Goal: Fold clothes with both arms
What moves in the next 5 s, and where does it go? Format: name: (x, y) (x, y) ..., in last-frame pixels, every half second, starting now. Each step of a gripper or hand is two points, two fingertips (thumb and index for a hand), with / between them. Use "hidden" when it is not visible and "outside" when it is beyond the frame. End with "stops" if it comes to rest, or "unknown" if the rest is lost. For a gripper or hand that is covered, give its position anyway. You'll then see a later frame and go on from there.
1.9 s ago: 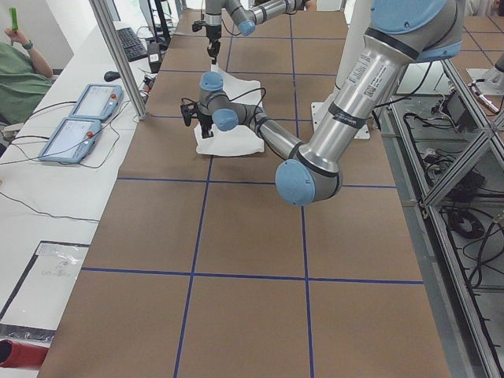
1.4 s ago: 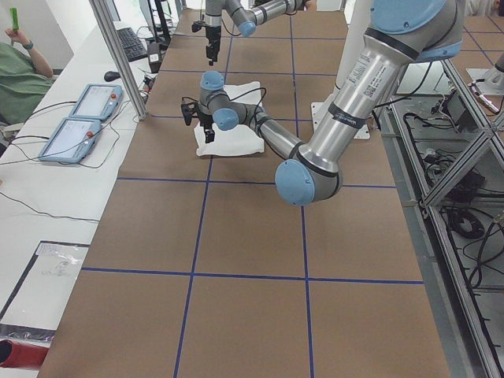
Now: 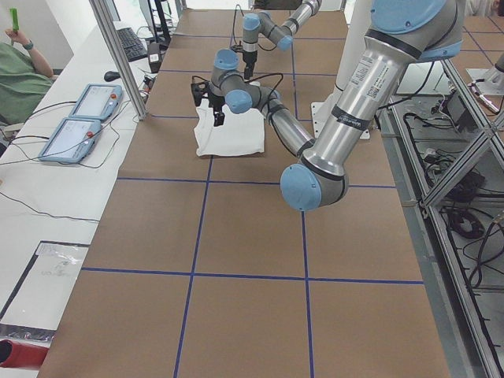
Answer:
white cloth garment: (230, 120) (230, 119) (230, 119) (230, 119) (241, 106) (254, 94) (275, 87) stops
robot's left gripper: (216, 126)/(211, 109) (217, 125)/(212, 107) (217, 124)/(212, 107) (216, 125)/(211, 107) (216, 124)/(211, 107) (216, 124)/(211, 106) (216, 121)/(212, 104) (223, 121)/(219, 103) (252, 120)/(247, 105) (279, 118)/(270, 105) (279, 122)/(271, 110)
robot's right gripper: (248, 85)/(251, 78) (253, 88)/(256, 81) (255, 89)/(256, 85) (252, 82)/(252, 82) (257, 68)/(257, 68) (281, 58)/(281, 58) (313, 59)/(313, 59) (313, 64)/(313, 59) (279, 52)/(280, 48) (263, 43)/(266, 41) (262, 43)/(264, 41)

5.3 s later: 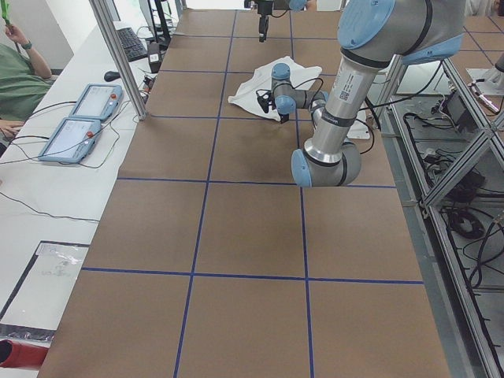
white cloth garment: (274, 89) (274, 89) (273, 88) (266, 94) (253, 104) (242, 112) (234, 113) (228, 115) stops
green-handled stick tool: (8, 20) (8, 20) (8, 20) (7, 20) (6, 20) (5, 20) (5, 20) (5, 20) (6, 19) (13, 17) (20, 14)
human hand on the right: (9, 24)/(5, 28) (9, 24)/(5, 28) (9, 24)/(5, 28) (9, 25)/(5, 29) (8, 25)/(4, 29) (8, 25)/(4, 30) (8, 25)/(4, 30) (8, 25)/(4, 30) (9, 23)/(5, 27) (16, 18)/(12, 23) (23, 13)/(19, 18)
robot's left gripper: (282, 123)/(274, 110) (282, 121)/(277, 114) (278, 115)/(278, 115) (261, 117)/(261, 117) (225, 125)/(225, 125) (197, 125)/(197, 125) (184, 122)/(183, 122) (179, 131)/(178, 120) (192, 144)/(191, 128) (218, 136)/(218, 117) (234, 131)/(234, 112)
robot's right gripper: (262, 43)/(264, 41) (262, 43)/(264, 41) (262, 43)/(265, 41) (262, 43)/(264, 41) (258, 45)/(260, 42) (255, 47)/(258, 44) (254, 48)/(257, 45) (254, 52)/(257, 48) (252, 66)/(255, 59) (241, 87)/(243, 77) (237, 102)/(239, 90)

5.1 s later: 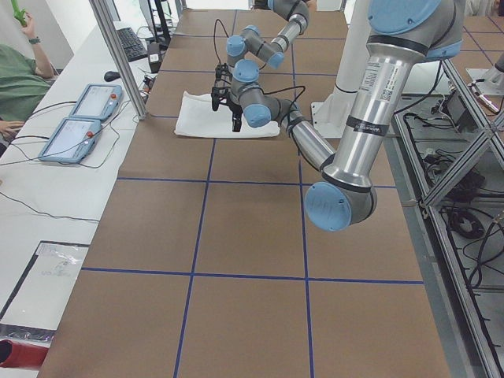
green-handled stick tool: (20, 14) (15, 16) (11, 18) (9, 18) (8, 19) (10, 18) (12, 16) (13, 16) (10, 16) (8, 17) (5, 19)
human hand on the right: (24, 13)/(20, 17) (17, 13)/(12, 19) (12, 13)/(8, 20) (11, 13)/(7, 20) (10, 12)/(6, 20) (12, 13)/(6, 20) (14, 15)/(7, 20) (15, 16)/(6, 20) (13, 16)/(4, 19) (10, 17)/(2, 19) (6, 17)/(1, 21)
robot's right gripper: (238, 103)/(239, 91) (244, 108)/(244, 95) (245, 107)/(246, 94) (247, 106)/(247, 93) (248, 101)/(248, 88) (251, 89)/(250, 76) (253, 85)/(252, 73) (265, 94)/(262, 82) (275, 102)/(269, 90) (274, 107)/(268, 94) (273, 108)/(268, 95)

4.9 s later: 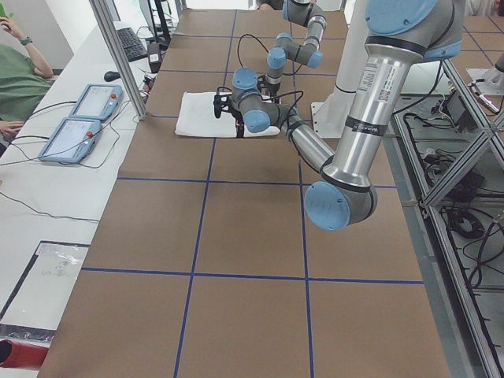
green-handled stick tool: (5, 19) (5, 20) (6, 20) (8, 19) (10, 17) (11, 16) (13, 16) stops
human hand on the right: (6, 17)/(1, 20) (6, 18)/(0, 21) (6, 19)/(0, 22) (9, 17)/(1, 20) (11, 16)/(1, 18) (13, 16)/(3, 18) (14, 17)/(5, 18) stops
robot's left gripper: (238, 136)/(238, 118) (238, 135)/(238, 117) (238, 135)/(238, 117) (249, 136)/(248, 118) (268, 134)/(264, 119) (268, 135)/(264, 120) (275, 135)/(270, 121) (278, 133)/(274, 122) (279, 132)/(275, 122) (279, 133)/(275, 123) (278, 131)/(276, 126)
robot's right gripper: (273, 108)/(267, 96) (275, 103)/(269, 90) (277, 93)/(271, 81) (275, 89)/(270, 78) (268, 83)/(265, 73) (266, 80)/(264, 71) stops

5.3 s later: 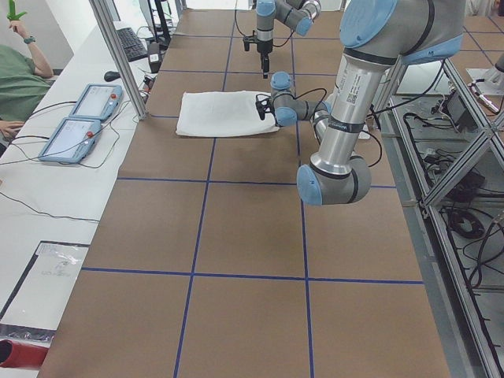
white cloth garment: (228, 113) (228, 113) (228, 113) (228, 113) (228, 113) (228, 113) (228, 113) (229, 113) (229, 112) (230, 112) (243, 113)
robot's left gripper: (277, 126)/(277, 125) (278, 121)/(278, 120) (278, 120)/(278, 120) (278, 121)/(278, 120) (278, 120)/(278, 120) (278, 121)/(278, 120) (278, 120)/(278, 120) (278, 121)/(278, 120) (278, 121)/(278, 120) (278, 120)/(278, 120) (284, 113)/(284, 113)
robot's right gripper: (266, 79)/(264, 70) (268, 85)/(271, 75) (271, 94)/(278, 84) (272, 95)/(279, 85) (274, 100)/(282, 91) (275, 102)/(283, 93) (276, 102)/(283, 93) (276, 102)/(282, 95) (279, 100)/(279, 99) (276, 100)/(277, 99) (280, 94)/(281, 93)

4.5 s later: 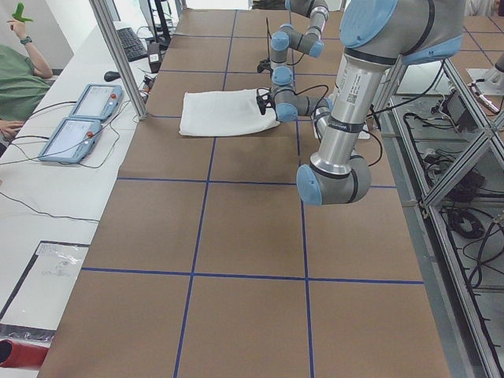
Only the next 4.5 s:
white cloth garment: (230, 112) (243, 113) (256, 114) (258, 115) (251, 117) (244, 118) stops
human hand on the left: (23, 123)/(19, 132) (19, 120)/(16, 128) (15, 117)/(13, 125) outside outside outside outside outside outside outside
robot's left gripper: (278, 120)/(278, 119) (284, 113)/(284, 113) (310, 104)/(310, 104) (302, 102)/(302, 102) (268, 110)/(268, 109) (243, 116)/(243, 116) (233, 125)/(233, 124) (230, 126)/(229, 124) (227, 133)/(221, 119) (221, 143)/(217, 125)
robot's right gripper: (276, 100)/(277, 99) (281, 93)/(281, 93) (300, 84)/(301, 83) (285, 82)/(285, 81) (255, 79)/(255, 79) (236, 86)/(237, 86) (231, 91)/(231, 91) (229, 92)/(231, 90) (223, 89)/(232, 84) (218, 77)/(226, 70)

